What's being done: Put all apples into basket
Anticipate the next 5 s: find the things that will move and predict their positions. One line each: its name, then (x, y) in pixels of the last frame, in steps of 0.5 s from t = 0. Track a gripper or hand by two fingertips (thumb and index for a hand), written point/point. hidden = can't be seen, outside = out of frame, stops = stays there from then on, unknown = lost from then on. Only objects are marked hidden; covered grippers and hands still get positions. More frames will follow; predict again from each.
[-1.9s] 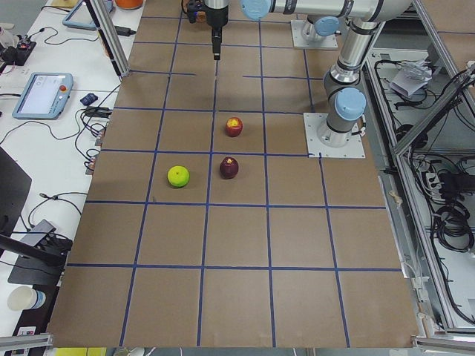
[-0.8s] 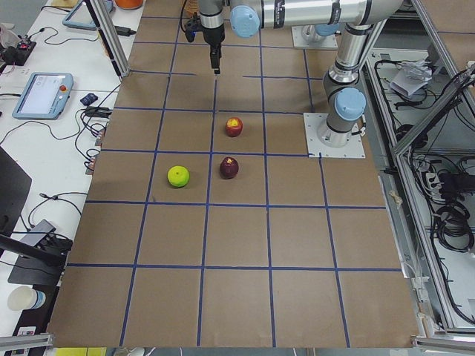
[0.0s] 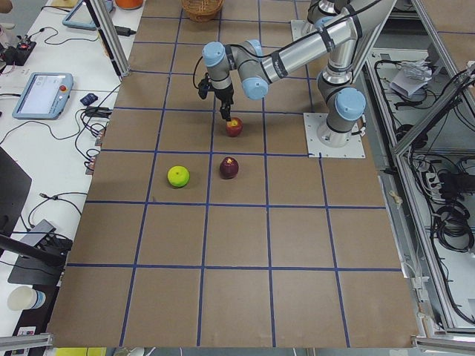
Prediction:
red-yellow apple: (234, 127) (234, 127) (234, 128) (231, 114) (229, 98) (229, 87) (229, 76) (229, 68) stops
robot's left gripper: (229, 120)/(231, 104) (233, 130)/(235, 115) (235, 136)/(236, 121) (230, 133)/(231, 119) (233, 96)/(232, 83) (236, 66)/(234, 55) (235, 68)/(234, 57) (231, 67)/(230, 53) (222, 63)/(222, 49) (215, 97)/(217, 82) (222, 148)/(228, 130)
robot's right gripper: outside outside outside outside outside outside outside outside (229, 3)/outside (223, 18)/(226, 9) (221, 48)/(224, 38)

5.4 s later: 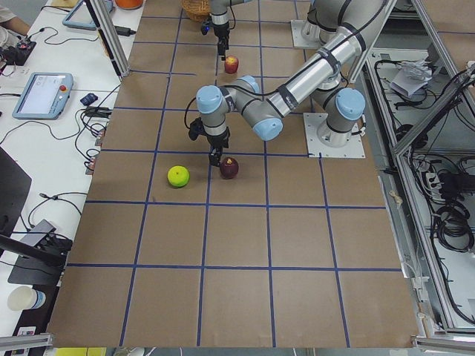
red-yellow apple: (231, 65) (231, 65) (231, 65) (230, 61) (222, 44) hidden hidden hidden hidden hidden hidden
dark red apple: (229, 168) (229, 168) (229, 168) (229, 168) (229, 168) (227, 147) (225, 108) (223, 71) (216, 66) stops
robot's left gripper: (219, 165)/(226, 148) (227, 173)/(232, 155) (232, 175)/(236, 157) (230, 178)/(233, 160) (229, 177)/(232, 161) (224, 155)/(228, 139) (224, 102)/(226, 87) (224, 78)/(224, 64) (217, 72)/(217, 60) (217, 74)/(216, 62) (214, 68)/(214, 55)
robot's right gripper: (224, 61)/(227, 51) (228, 66)/(231, 56) (230, 71)/(233, 60) (229, 71)/(231, 63) (219, 51)/(223, 43) (205, 15)/(208, 7) outside outside outside outside outside

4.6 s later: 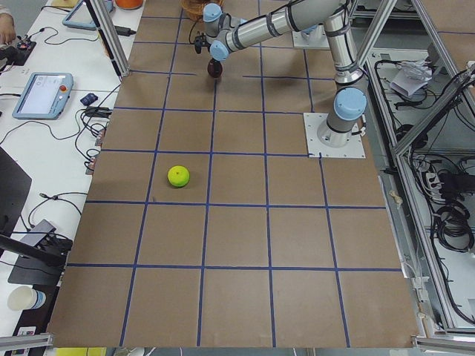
dark red apple: (215, 69) (215, 69) (215, 69) (215, 69) (215, 69) (215, 69) (215, 68) (215, 68) (213, 58) (206, 14) hidden
green apple: (178, 176) (178, 176) (178, 176) (178, 176) (178, 176) (179, 174) (180, 169) (182, 164) (186, 148) (197, 91) (203, 78)
human hand: (3, 41)/(8, 44) (12, 38)/(16, 42) (19, 36)/(22, 40) outside outside outside outside outside outside outside outside
robot's left gripper: (217, 74)/(217, 62) (213, 67)/(213, 54) (203, 84)/(205, 69) (189, 135)/(193, 118) (179, 165)/(183, 147) (176, 180)/(181, 163) (178, 188)/(183, 170) (177, 188)/(182, 171) (184, 160)/(189, 143) (196, 106)/(199, 91) (209, 67)/(208, 54)
robot's right gripper: outside outside outside (208, 28)/(211, 18) (209, 52)/(214, 42) (212, 65)/(216, 55) (213, 70)/(217, 61) (213, 74)/(217, 64) (212, 68)/(215, 60) (206, 34)/(211, 27) (208, 3)/outside

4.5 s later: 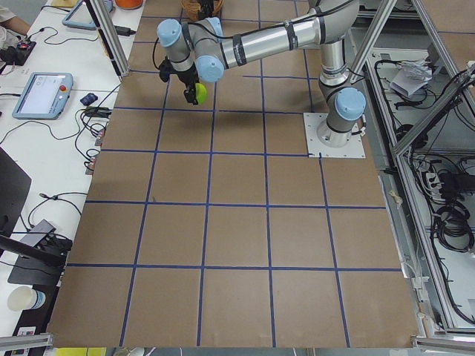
green apple: (197, 93) (203, 79) (209, 66) (212, 61) (212, 64) (212, 67) stops
robot's left gripper: (195, 112)/(198, 96) (208, 68)/(208, 56) (212, 64)/(211, 52) (213, 72)/(212, 61) (214, 75)/(213, 64) (212, 66)/(212, 54) (213, 54)/(214, 42) (223, 54)/(224, 40) (226, 55)/(227, 40) (230, 58)/(230, 43) (227, 60)/(228, 46)
robot's right gripper: (206, 38)/(211, 30) (207, 5)/outside outside outside outside outside outside (201, 17)/(206, 9) (200, 51)/(207, 42) (204, 68)/(210, 58) (206, 74)/(213, 65)

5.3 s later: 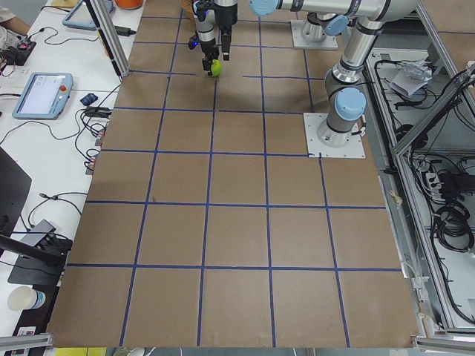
robot's right gripper: (210, 76)/(216, 67) (209, 72)/(214, 64) (199, 43)/(206, 36) (198, 10)/(202, 1) (202, 1)/outside (203, 3)/outside (204, 10)/(205, 2) (205, 10)/(205, 1) (208, 1)/outside outside outside

